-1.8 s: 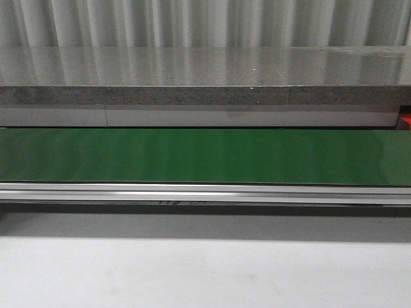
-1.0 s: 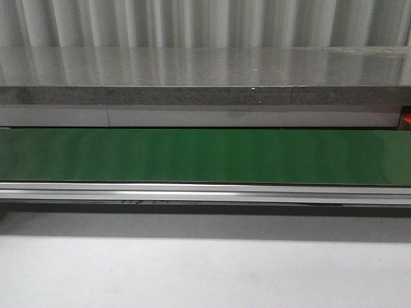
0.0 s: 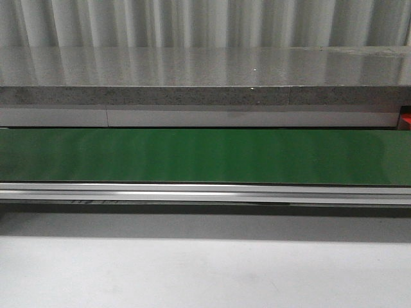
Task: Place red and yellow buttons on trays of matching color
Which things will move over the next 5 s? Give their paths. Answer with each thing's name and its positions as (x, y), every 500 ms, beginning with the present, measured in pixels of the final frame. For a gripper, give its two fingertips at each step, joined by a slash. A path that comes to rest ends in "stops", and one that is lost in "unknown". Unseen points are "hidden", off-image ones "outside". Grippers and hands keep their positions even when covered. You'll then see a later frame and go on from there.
red mushroom push button: hidden hidden hidden (1, 149) (5, 136) (19, 130) (42, 130) (64, 130) (86, 130) (109, 130) (134, 130)

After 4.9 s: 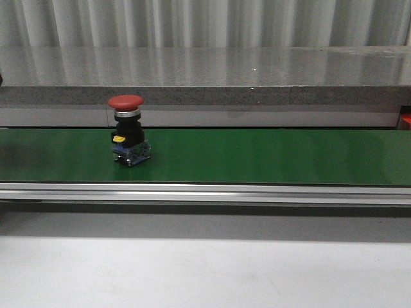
red mushroom push button: (129, 130) (153, 131) (178, 131) (201, 131) (226, 131) (248, 131) (270, 131) (332, 85) (407, 14) hidden hidden
yellow mushroom push button: hidden (1, 137) (6, 126) (24, 126) (48, 126) (68, 126) (89, 126) (111, 126) (133, 126) (156, 126) (178, 126)
robot's right gripper: outside outside outside outside outside (374, 37)/outside (269, 106)/(307, 103) (285, 96)/(305, 96) outside outside outside

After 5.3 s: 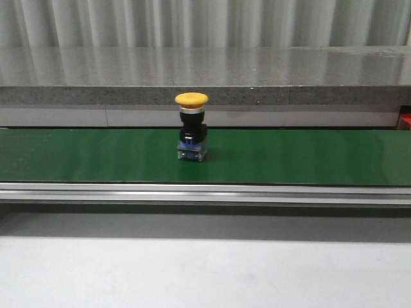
yellow mushroom push button: (192, 126) (214, 127) (236, 127) (260, 127) (284, 127) (296, 128) hidden hidden hidden hidden hidden
robot's right gripper: outside outside outside (334, 36)/(363, 41) (276, 114)/(303, 112) (282, 115)/(299, 113) outside outside outside outside outside

